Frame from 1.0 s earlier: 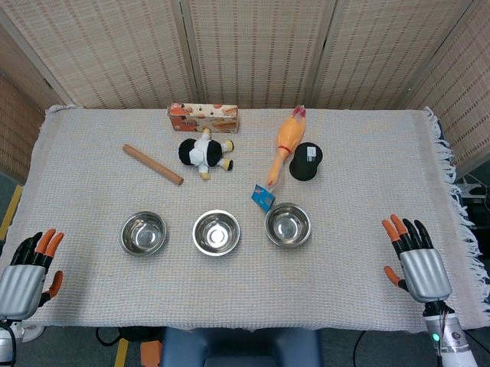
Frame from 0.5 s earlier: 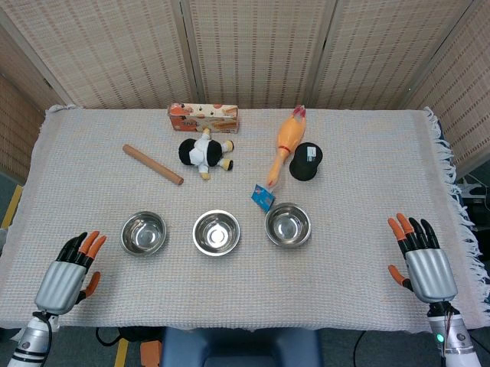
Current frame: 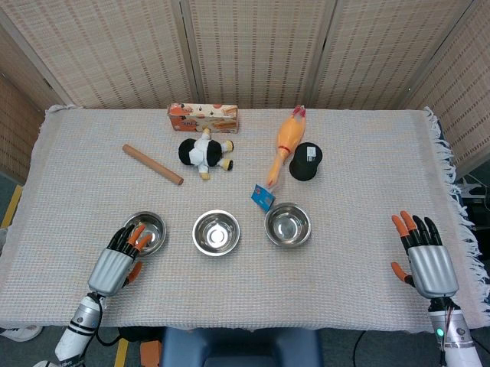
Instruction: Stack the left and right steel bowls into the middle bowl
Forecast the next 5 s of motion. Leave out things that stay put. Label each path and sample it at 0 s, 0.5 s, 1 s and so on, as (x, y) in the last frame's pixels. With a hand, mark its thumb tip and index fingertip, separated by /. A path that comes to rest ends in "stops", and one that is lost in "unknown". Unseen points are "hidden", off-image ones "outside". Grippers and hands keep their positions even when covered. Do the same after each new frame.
steel bowl: (143, 233) (143, 233) (147, 230) (151, 213) (195, 224) (217, 233) stops
steel bowl: (288, 225) (288, 225) (288, 225) (288, 225) (288, 225) (288, 225) (288, 225) (288, 225) (283, 226) (268, 227) (237, 227)
left robot hand: (141, 262)/(150, 236) (141, 258)/(147, 243) (140, 251)/(143, 239) (143, 236)/(143, 224) (183, 247)/(186, 234) (204, 255)/(211, 242) (185, 258)/(201, 231) (98, 269)/(104, 235) (82, 271)/(85, 235) stops
right robot hand: (393, 263)/(393, 216) (392, 263)/(393, 216) (393, 264)/(393, 216) (392, 265)/(393, 218) (394, 265)/(395, 217) (396, 265)/(397, 218) (385, 268)/(384, 222) (324, 261)/(309, 229) (295, 252)/(286, 233) (281, 250)/(273, 233) (251, 251)/(242, 235)

